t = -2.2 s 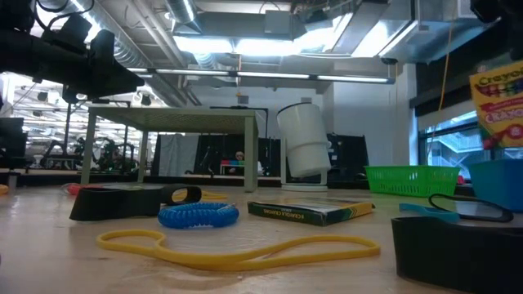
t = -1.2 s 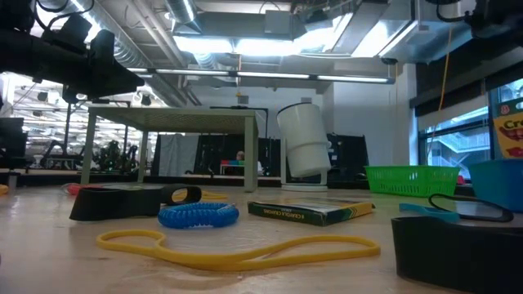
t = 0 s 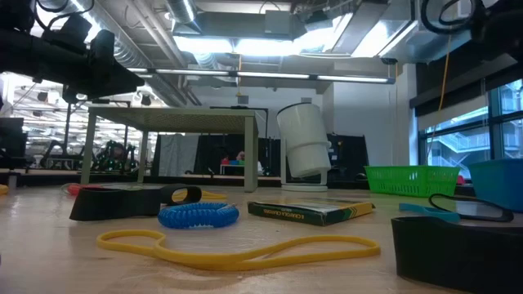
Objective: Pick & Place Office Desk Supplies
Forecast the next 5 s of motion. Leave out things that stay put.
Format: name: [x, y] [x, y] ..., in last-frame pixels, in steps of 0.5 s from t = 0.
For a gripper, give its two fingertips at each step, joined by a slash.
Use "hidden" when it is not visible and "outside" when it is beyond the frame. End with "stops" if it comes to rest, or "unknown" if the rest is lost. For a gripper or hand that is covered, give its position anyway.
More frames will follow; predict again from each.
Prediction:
thin black band: [472, 207] [472, 207] [472, 207] [472, 207] [471, 200] [462, 166] [382, 116] [376, 123] [392, 135] [415, 156] hidden
robot's right gripper: outside [423, 58]/[425, 68] [454, 159]/[447, 165] [458, 203]/[446, 196] [461, 218]/[453, 211] [454, 170]/[453, 169] [364, 116]/[365, 116] [371, 129]/[372, 128] [402, 139]/[403, 138] [416, 161]/[418, 161] [406, 165]/[420, 162]

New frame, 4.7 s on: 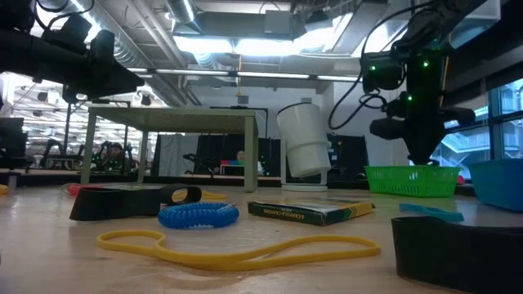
light blue rubber band: [431, 212] [431, 212] [431, 212] [431, 212] [431, 212] [431, 212] [431, 212] [432, 212] [433, 213] [425, 201] [382, 141]
robot's right gripper: [416, 165]/[422, 164] [404, 165]/[422, 162] [354, 127]/[368, 132] [360, 88]/[371, 102] [384, 107]/[392, 120] [402, 122]/[401, 130] [418, 169]/[415, 175] [423, 212]/[414, 206] [423, 224]/[421, 219] [416, 220]/[417, 220] [361, 160]/[362, 160]

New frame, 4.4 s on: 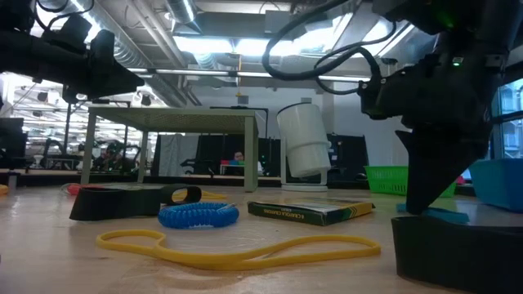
light blue rubber band: [433, 213] [391, 153] [348, 93] [306, 33] [336, 58] [395, 93] [421, 129] [418, 140] [412, 144] [413, 145] hidden
robot's right gripper: [419, 221]/[420, 221] [385, 189]/[385, 189] [310, 61]/[310, 61] [304, 15]/[304, 15] [282, 35]/[283, 36] [381, 88]/[381, 88] [417, 127]/[417, 126] [409, 136]/[411, 135] [400, 144]/[414, 137] [390, 149]/[412, 139] [390, 151]/[408, 141]

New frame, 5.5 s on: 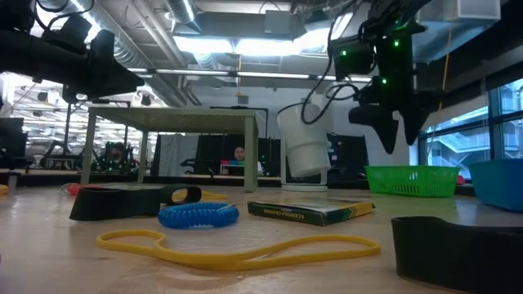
wide black band: [464, 256] [464, 256] [464, 256] [464, 256] [465, 256] [467, 258] [381, 172] [272, 65] [244, 36] [268, 60] [293, 84]
robot's right gripper: [390, 153]/[409, 145] [339, 124]/[355, 130] [339, 5]/[343, 54] [451, 100]/[402, 164] [443, 186]/[395, 199] [478, 247]/[420, 240] [487, 253]/[482, 252] [219, 51]/[219, 52] [219, 28]/[220, 29] [282, 57]/[283, 57] [311, 102]/[311, 102]

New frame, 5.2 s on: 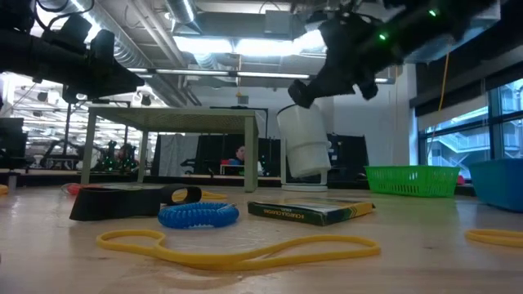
wide black band: [302, 93] [332, 118] [368, 129] [405, 157] hidden hidden hidden hidden hidden hidden hidden
robot's right gripper: [304, 97]/[304, 98] [334, 126]/[334, 126] [363, 129]/[364, 129] [412, 164]/[412, 164] [410, 166]/[418, 167] [382, 144]/[399, 147] [329, 69]/[333, 89] [287, 81]/[289, 105] [336, 87]/[328, 105] [486, 41]/[446, 80] outside

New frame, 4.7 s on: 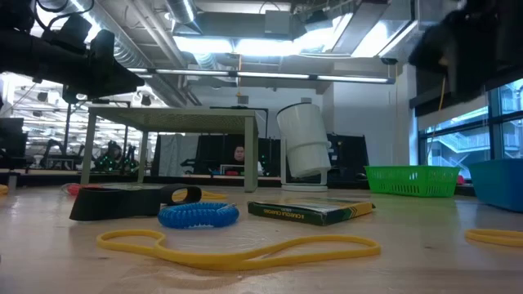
yellow rubber band: [508, 238] [508, 238] [508, 238] [508, 238] [508, 236] [478, 216] [370, 133] [323, 32] [313, 23] [361, 45] [405, 112]
robot's right gripper: [513, 66]/[465, 100] outside outside/[505, 216] outside/[500, 242] outside [432, 199]/[432, 199] [333, 85]/[333, 85] outside outside [363, 40]/[363, 40] [405, 90]/[405, 90]

